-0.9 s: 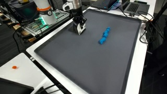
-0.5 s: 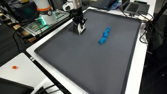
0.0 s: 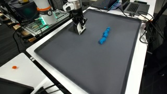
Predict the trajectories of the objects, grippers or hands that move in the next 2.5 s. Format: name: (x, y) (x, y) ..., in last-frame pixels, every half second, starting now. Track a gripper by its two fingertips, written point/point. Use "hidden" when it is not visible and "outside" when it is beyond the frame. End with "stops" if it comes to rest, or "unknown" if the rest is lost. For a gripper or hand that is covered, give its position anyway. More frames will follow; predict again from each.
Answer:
gripper: (81, 28)/(83, 29) (79, 27)/(85, 28) (77, 24)/(87, 25) (76, 20)/(86, 20) (78, 16)/(90, 14) (87, 10)/(97, 6)

